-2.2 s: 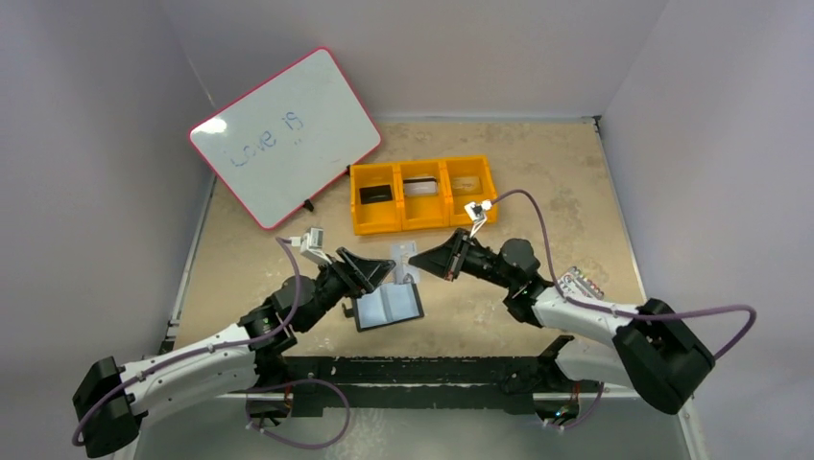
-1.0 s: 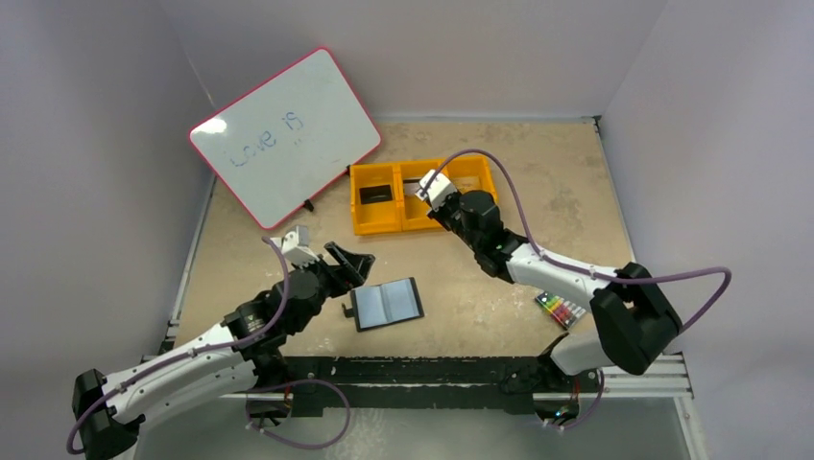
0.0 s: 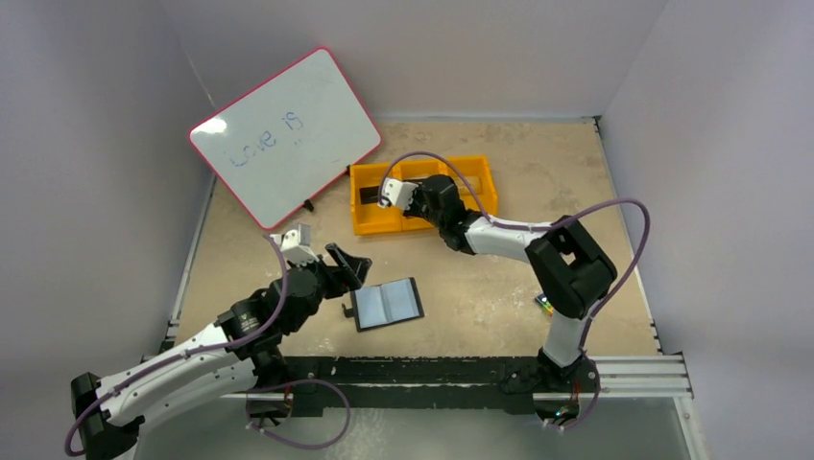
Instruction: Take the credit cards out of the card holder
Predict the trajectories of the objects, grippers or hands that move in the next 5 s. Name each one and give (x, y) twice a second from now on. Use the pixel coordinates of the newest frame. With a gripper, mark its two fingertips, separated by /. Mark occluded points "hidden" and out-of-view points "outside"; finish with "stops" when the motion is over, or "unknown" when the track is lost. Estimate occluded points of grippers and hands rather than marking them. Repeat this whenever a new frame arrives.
robot's right gripper: (420, 190)/(420, 190) (419, 183)/(419, 183) (418, 178)/(418, 178) (416, 175)/(416, 175) (416, 179)/(416, 179) (413, 175)/(414, 170) (413, 172)/(414, 168) (411, 196)/(411, 196) (415, 201)/(415, 201) (418, 193)/(418, 193) (419, 190)/(419, 190)

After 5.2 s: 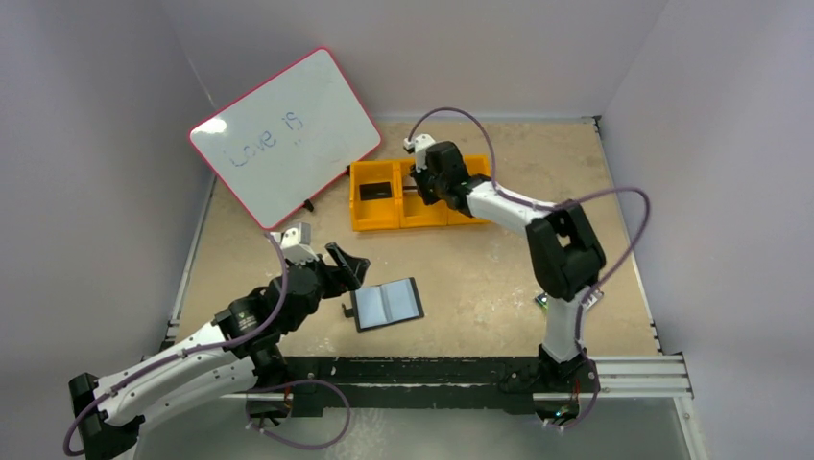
robot's left gripper: (340, 266)/(367, 260) (340, 276)/(368, 269) (351, 293)/(374, 288) (355, 297)/(373, 293) (357, 297)/(372, 294) (359, 299)/(372, 297) (360, 297)/(371, 295) (343, 293)/(358, 289) (343, 288)/(361, 283) (352, 298)/(370, 295) (358, 300)/(368, 298)
robot's right gripper: (420, 191)/(421, 190) (421, 231)/(447, 226) (417, 257)/(428, 257) (395, 284)/(402, 284) (401, 291)/(406, 291) (396, 292)/(398, 291) (384, 289)/(386, 289) (362, 294)/(365, 293) (385, 284)/(392, 282) (400, 297)/(408, 296) (397, 297)/(400, 296)

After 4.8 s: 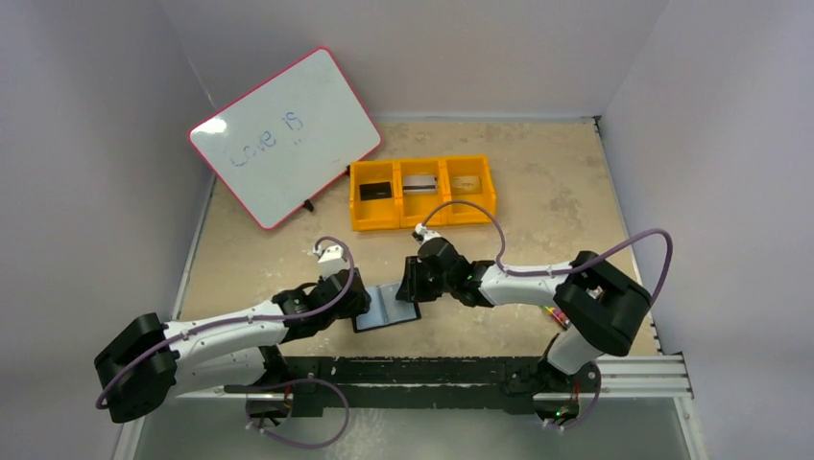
robot's left gripper: (356, 299)/(369, 297) (360, 299)/(370, 298) (351, 294)/(364, 292) (333, 284)/(348, 278) (371, 283)/(385, 280) (385, 291)/(398, 286) (384, 296)/(397, 292) (387, 299)/(398, 294) (388, 299)/(397, 294) (392, 299)/(396, 296) (395, 298)/(396, 297)
robot's right gripper: (397, 296)/(403, 296) (393, 295)/(396, 295) (371, 295)/(375, 294) (373, 289)/(378, 288) (407, 290)/(412, 290) (407, 298)/(410, 298) stops

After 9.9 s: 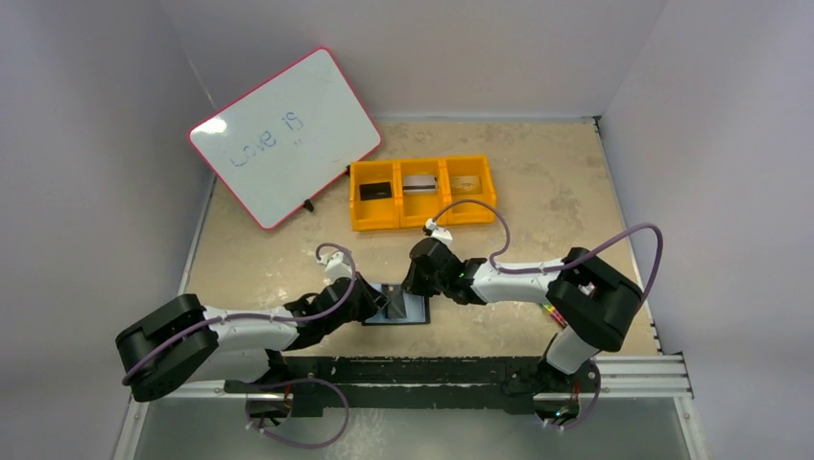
black card: (394, 302) (393, 302) (393, 302) (385, 301) (378, 297) (381, 288) (390, 281) (396, 276) (397, 265) (396, 236) hidden
robot's left gripper: (386, 298)/(387, 297) (380, 299)/(384, 297) (382, 297)/(384, 296) (377, 298)/(377, 297) (367, 293)/(368, 292) (373, 283)/(374, 283) (379, 275)/(380, 275) (387, 270)/(388, 269) (387, 267)/(387, 267) (357, 268)/(373, 262) (308, 276)/(331, 263)
robot's right gripper: (405, 285)/(408, 286) (404, 284)/(406, 285) (404, 284)/(406, 285) (404, 285)/(406, 285) (411, 285)/(415, 285) (406, 279)/(421, 280) (406, 274)/(420, 276) (397, 275)/(403, 275) (400, 267)/(401, 267) (400, 250)/(400, 250) (378, 196)/(378, 196)

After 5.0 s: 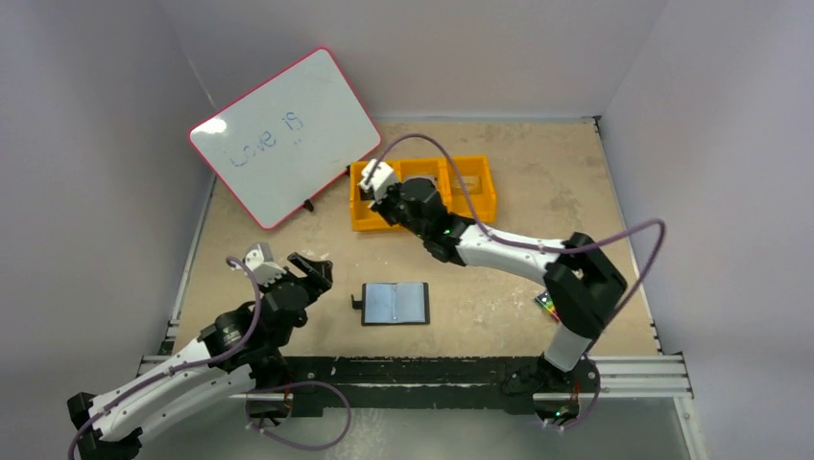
robot's left gripper: (306, 276)/(329, 262) (293, 276)/(318, 260) (288, 276)/(313, 260) (286, 275)/(310, 259) (286, 275)/(309, 259) (285, 276)/(309, 259) (285, 276)/(309, 259) (290, 275)/(314, 259) (325, 274)/(353, 264) (347, 292)/(374, 285) (352, 300)/(371, 296)
robot's right gripper: (375, 193)/(375, 193) (375, 190)/(375, 190) (374, 190)/(374, 190) (374, 183)/(374, 183) (374, 185)/(374, 184) (375, 191)/(375, 186) (373, 194)/(373, 187) (370, 179)/(372, 170) (399, 211)/(409, 207) (396, 293)/(404, 292) (406, 296)/(416, 297)

